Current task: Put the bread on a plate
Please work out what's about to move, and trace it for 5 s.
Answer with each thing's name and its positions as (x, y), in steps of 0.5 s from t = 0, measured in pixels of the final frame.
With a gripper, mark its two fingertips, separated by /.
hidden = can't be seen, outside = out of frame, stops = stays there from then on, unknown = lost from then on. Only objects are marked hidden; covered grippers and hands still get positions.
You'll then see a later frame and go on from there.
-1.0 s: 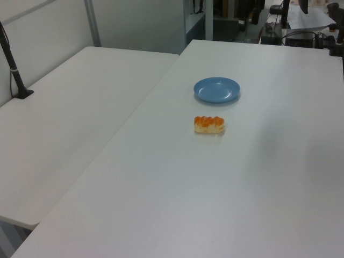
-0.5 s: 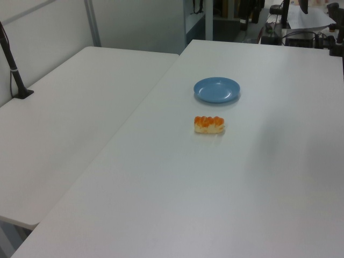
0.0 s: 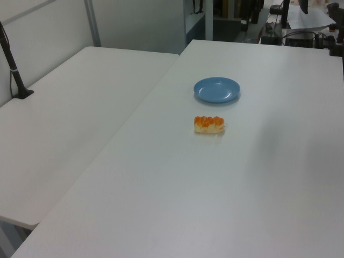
gripper: (254, 24)/(244, 31) (255, 25)/(247, 33) (255, 27)/(252, 35) (256, 28)/(254, 36) (257, 29)/(254, 37) (247, 44)/(244, 52) (232, 70)/(231, 80) (218, 99)/(217, 110) (214, 110)/(212, 123) (215, 118)/(214, 130) (214, 123)/(213, 126)

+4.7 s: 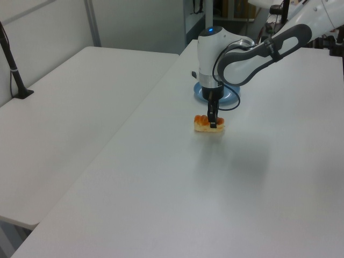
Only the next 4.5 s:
orange-topped bread roll: (209, 124) (209, 113) (212, 96) (216, 83) (217, 87) (219, 91) stops
gripper: (215, 122)/(213, 128) (214, 117)/(213, 120) (216, 94)/(215, 96) (222, 83)/(221, 85) (225, 83)/(219, 90) (226, 71)/(217, 81) (245, 43)/(235, 52) (265, 26)/(257, 35) (260, 29)/(250, 36) (252, 24)/(242, 31)

